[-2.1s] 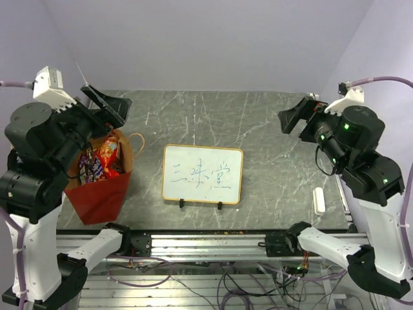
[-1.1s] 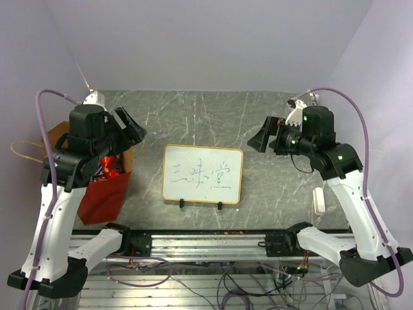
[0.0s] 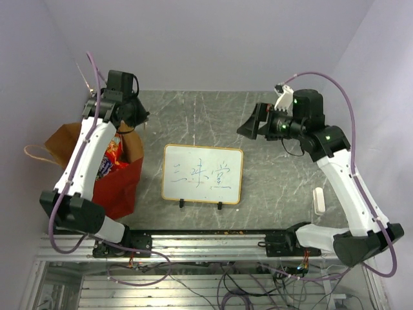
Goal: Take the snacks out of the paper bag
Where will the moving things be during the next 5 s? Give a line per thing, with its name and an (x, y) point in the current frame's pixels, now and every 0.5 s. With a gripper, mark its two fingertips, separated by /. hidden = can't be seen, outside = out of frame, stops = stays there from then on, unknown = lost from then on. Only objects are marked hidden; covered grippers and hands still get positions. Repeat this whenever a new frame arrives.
red paper bag: (101, 169) (126, 150) (137, 131) (156, 119) (168, 115) (167, 115) (167, 114) (167, 114) (167, 114) (168, 114) (171, 113)
red cookie packet: (114, 155) (127, 139) (138, 122) (161, 109) (175, 107) (175, 107) (175, 107) (175, 107) (175, 107) (177, 106) (181, 111)
robot's left gripper: (147, 118)/(148, 118) (153, 93)/(153, 93) (171, 75)/(172, 75) (207, 80)/(207, 80) (205, 82)/(214, 80) (161, 68)/(178, 61) (132, 72)/(151, 61) (100, 99)/(120, 84) (123, 92)/(129, 85) (129, 73)/(130, 73) (157, 50)/(157, 50)
robot's right gripper: (238, 130)/(256, 130) (240, 120)/(261, 120) (241, 115)/(262, 114) (240, 116)/(261, 114) (234, 117)/(254, 116) (220, 102)/(238, 102) (203, 92)/(214, 95) (205, 93)/(205, 93) (205, 97)/(205, 97) (206, 98)/(206, 98) (200, 105)/(200, 105)

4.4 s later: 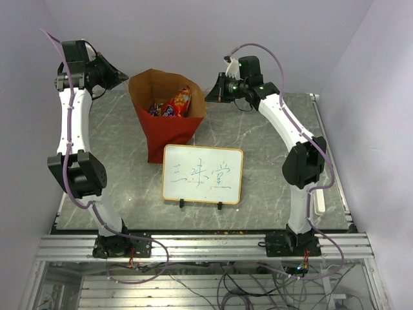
red paper bag: (167, 114) (171, 113) (174, 113) (177, 115) (179, 116) stops
red cookie packet: (177, 106) (180, 110) (184, 114) (186, 116) stops
robot's left gripper: (128, 76)/(129, 76) (151, 50)/(151, 50) (169, 64)/(169, 64) (169, 75)/(170, 74) (172, 82)/(172, 81) (169, 92)/(170, 92) stops
robot's right gripper: (206, 99)/(206, 99) (202, 102)/(202, 102) (203, 126)/(203, 126) (214, 122)/(218, 121) (213, 107)/(228, 102) (194, 135)/(199, 117) (199, 127)/(197, 110) (196, 131)/(192, 116) (192, 127)/(188, 114) (193, 131)/(192, 113) (198, 112)/(211, 100)

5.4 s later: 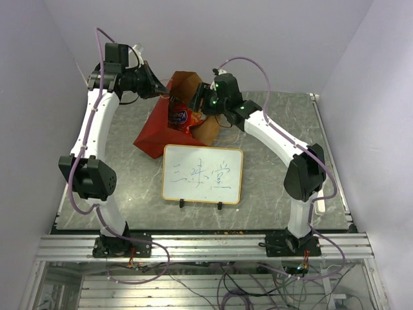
red paper bag: (179, 117) (178, 118) (179, 121) (179, 121) (178, 120) (174, 119) (170, 118) (170, 115) stops
red cookie packet: (187, 118) (187, 118) (187, 119) (185, 119) (183, 118) (181, 117) (180, 108) (181, 89) (229, 67) (259, 88) (255, 113)
robot's left gripper: (170, 92)/(171, 91) (169, 99)/(169, 99) (171, 106)/(172, 105) (173, 106)/(174, 105) (173, 105)/(174, 105) (170, 100)/(170, 100) (165, 100)/(165, 99) (164, 98)/(164, 97) (159, 98)/(159, 97) (159, 95)/(159, 95) (157, 90)/(157, 90)
robot's right gripper: (188, 105)/(199, 108) (190, 112)/(201, 119) (190, 117)/(200, 124) (188, 119)/(196, 127) (188, 116)/(188, 116) (184, 101)/(184, 101) (186, 90)/(186, 90) (188, 67)/(188, 67) (241, 42)/(241, 42) (278, 79)/(278, 79) (269, 104)/(269, 104)

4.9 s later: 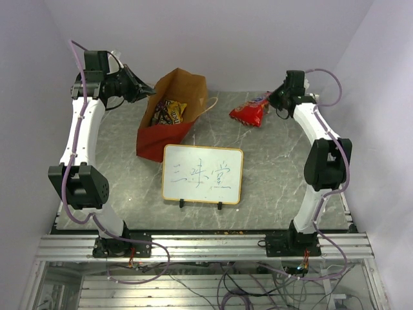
red paper bag: (172, 114) (174, 114) (173, 114) (175, 114) (181, 114) (183, 114) (180, 113) (179, 113) (179, 113) (182, 112) (179, 101)
red cookie packet: (253, 110) (273, 132) (279, 138) stops
yellow M&M's packet: (176, 113) (176, 115) (175, 115) (176, 115) (178, 115) (179, 115) (177, 115) (176, 115) (176, 115) (178, 113) (179, 98)
small whiteboard on stand: (203, 174) (203, 174) (203, 174) (203, 174) (203, 174) (200, 178) (197, 183) stops
robot's left gripper: (156, 91)/(157, 91) (160, 85)/(160, 84) (161, 84)/(161, 84) (168, 84)/(168, 84) (178, 77)/(179, 77) (183, 77)/(183, 77) (183, 82)/(183, 82) (184, 84)/(184, 84) (183, 85)/(184, 84) (174, 76)/(174, 75) (175, 41)/(176, 41)
robot's right gripper: (268, 99)/(268, 99) (293, 137)/(295, 139) (292, 119)/(303, 129) (247, 116)/(261, 123) (236, 137)/(246, 141) (230, 153)/(237, 155) (220, 160)/(231, 163) (236, 111)/(252, 116) (217, 91)/(229, 97) (217, 94)/(217, 94) (211, 94)/(211, 94)

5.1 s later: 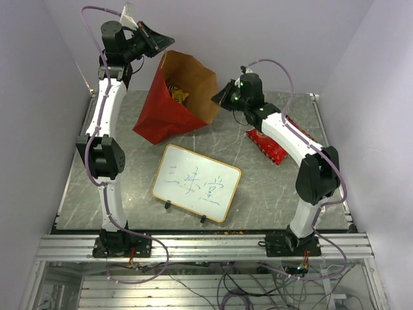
red paper bag: (178, 99) (192, 113) (197, 119) (197, 119) (197, 120) (197, 121) (197, 120) stops
yellow M&M's packet: (179, 96) (192, 108) (201, 115) (200, 115) (200, 115) (200, 114) hidden hidden hidden (211, 110) (240, 114)
robot's left gripper: (177, 41)/(177, 41) (210, 80)/(210, 80) (210, 96)/(210, 96) (209, 105)/(209, 105) (211, 95)/(211, 95) (213, 95)/(213, 95) (212, 99)/(212, 99) (211, 99)/(211, 99) (210, 100)/(211, 99) (209, 99)/(209, 99) (206, 101)/(207, 101)
robot's right gripper: (213, 98)/(213, 98) (227, 134)/(227, 134) (225, 148)/(225, 148) (237, 125)/(253, 127) (211, 112)/(221, 115) (196, 120)/(205, 123) (195, 115)/(205, 120) (194, 113)/(202, 117) (199, 117)/(201, 118) (204, 112)/(205, 113) (246, 110)/(247, 110)

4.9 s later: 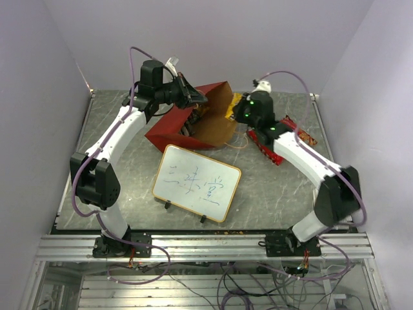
red paper bag: (195, 119) (195, 117) (195, 117) (195, 117) (195, 116) (195, 116) (199, 114) (207, 111) (214, 108) (216, 113) (216, 119)
yellow M&M's packet: (234, 107) (271, 146) (273, 169) (273, 178) stops
robot's left gripper: (208, 100)/(208, 100) (201, 98)/(201, 98) (202, 96)/(202, 96) (200, 93)/(201, 92) (201, 91)/(201, 91) (201, 92)/(201, 92) (201, 89)/(201, 88) (204, 69)/(204, 69) (215, 69)/(215, 69) (222, 96)/(222, 96) (226, 103)/(227, 103)
robot's right gripper: (235, 108)/(236, 108) (273, 148)/(274, 148) (274, 180)/(275, 180) (269, 153)/(280, 160) (243, 110)/(256, 107) (219, 85)/(227, 77) (213, 81)/(213, 81) (232, 69)/(232, 69) (242, 84)/(242, 84) (246, 100)/(246, 100) (248, 112)/(258, 110)

